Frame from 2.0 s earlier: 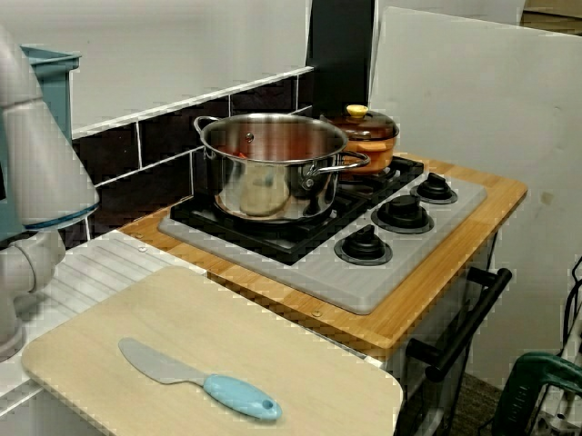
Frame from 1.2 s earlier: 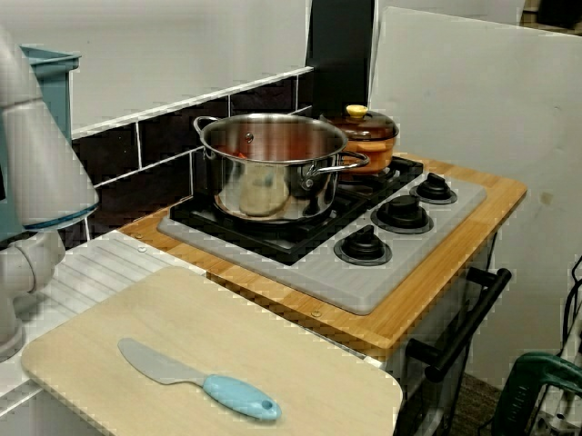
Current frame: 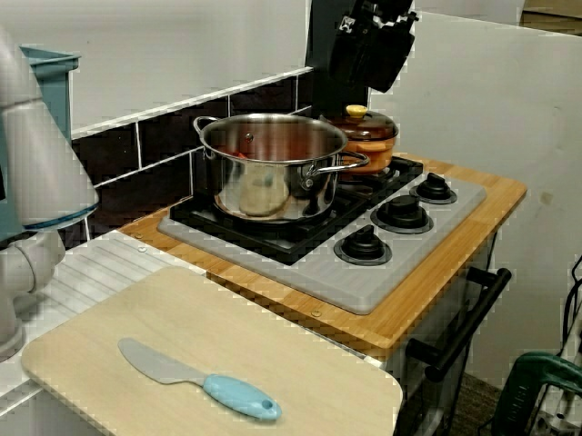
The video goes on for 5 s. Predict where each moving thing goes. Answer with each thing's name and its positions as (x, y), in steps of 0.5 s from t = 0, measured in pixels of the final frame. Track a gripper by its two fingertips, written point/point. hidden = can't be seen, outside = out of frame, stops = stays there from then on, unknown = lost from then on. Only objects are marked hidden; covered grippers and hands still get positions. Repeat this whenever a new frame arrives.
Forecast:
black robot gripper: (340, 82)/(380, 91) (309, 94)/(351, 101) (283, 105)/(326, 109) (262, 114)/(308, 115) (256, 130)/(301, 127) (253, 146)/(296, 141) (252, 158)/(293, 151) (253, 164)/(294, 155) (255, 170)/(294, 161) (256, 177)/(294, 168) (256, 182)/(293, 172)

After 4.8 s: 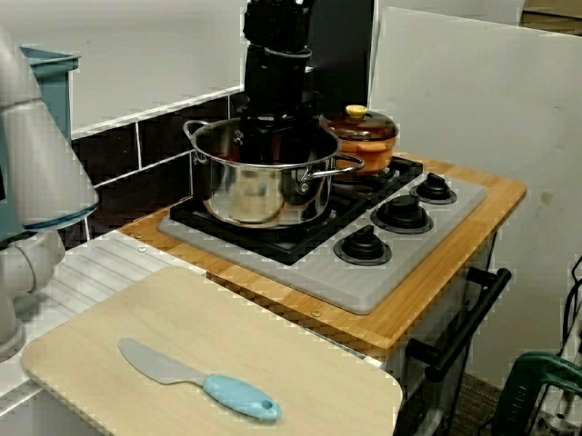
stainless steel pot: (266, 173) (265, 174) (263, 176) (258, 176) (257, 178) (257, 180) stops
black robot gripper: (257, 181)/(294, 172) (254, 183)/(291, 173) (251, 185)/(289, 175) (254, 188)/(276, 181) (254, 186)/(276, 179) (251, 184)/(282, 173) (248, 182)/(288, 167) (242, 180)/(286, 166) (233, 180)/(280, 168) (225, 179)/(273, 169) (224, 179)/(275, 168)

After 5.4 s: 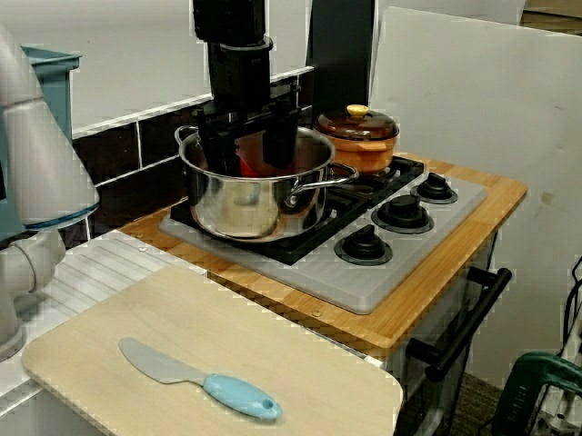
stainless steel pot: (257, 183) (259, 181) (260, 180) (263, 179) (264, 179) (266, 180) (267, 182) stops
black robot gripper: (225, 179)/(278, 166) (233, 183)/(285, 171) (241, 187)/(292, 176) (244, 190)/(295, 179) (244, 191)/(295, 180) (241, 192)/(291, 184) (238, 193)/(287, 187) (247, 194)/(275, 191) (252, 191)/(272, 188) (253, 187)/(271, 183) (251, 185)/(272, 179)

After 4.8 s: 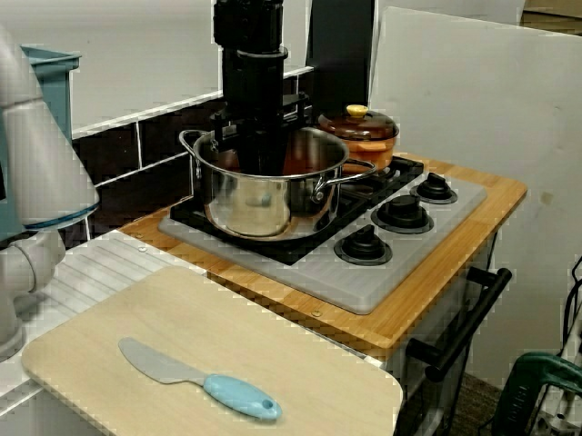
stainless steel pot: (271, 183) (271, 183) (270, 183) (270, 183) (270, 183) (272, 184) (283, 185) (285, 195) (287, 204) (290, 215) (291, 231)
red toy pepper: hidden hidden hidden hidden hidden hidden hidden hidden hidden (293, 222) (297, 239)
tan toy potato: hidden hidden hidden hidden hidden hidden hidden hidden hidden (310, 239) (318, 255)
black robot gripper: (254, 184)/(271, 180) (247, 187)/(275, 179) (239, 189)/(278, 178) (234, 191)/(281, 177) (234, 192)/(281, 178) (236, 193)/(283, 179) (246, 194)/(290, 181) (268, 203)/(291, 192) (290, 211)/(293, 203) (301, 222)/(287, 216) (270, 244)/(255, 238)

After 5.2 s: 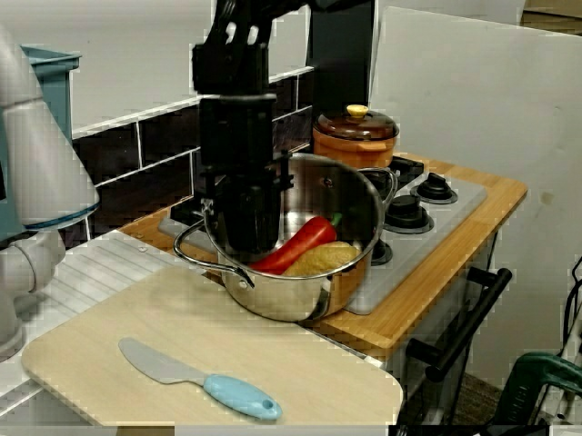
stainless steel pot: (292, 237) (293, 245) (286, 253) (267, 262) (249, 270) (234, 277) stops
red toy pepper: (298, 245) (299, 253) (292, 261) (272, 268) (252, 274) (236, 280) stops
tan toy potato: (321, 262) (322, 269) (317, 275) (303, 280) (288, 285) (276, 289) stops
black robot gripper: (257, 253)/(242, 247) (252, 246)/(238, 241) (246, 246)/(236, 241) (238, 256)/(237, 251) (229, 266)/(238, 260) (223, 271)/(242, 264) (222, 260)/(258, 245) (222, 248)/(273, 226) (219, 257)/(279, 235) (215, 271)/(281, 251) (218, 281)/(287, 263)

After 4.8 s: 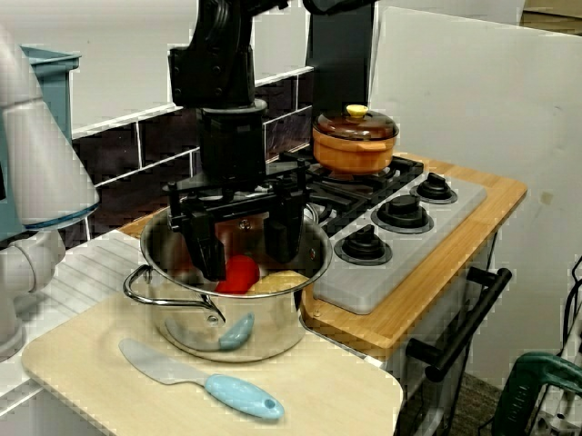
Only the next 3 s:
black robot gripper: (213, 279)/(283, 261) (223, 283)/(292, 266) (219, 281)/(288, 264) (209, 280)/(277, 262) (204, 283)/(272, 264) (208, 290)/(276, 270) (211, 297)/(279, 276)

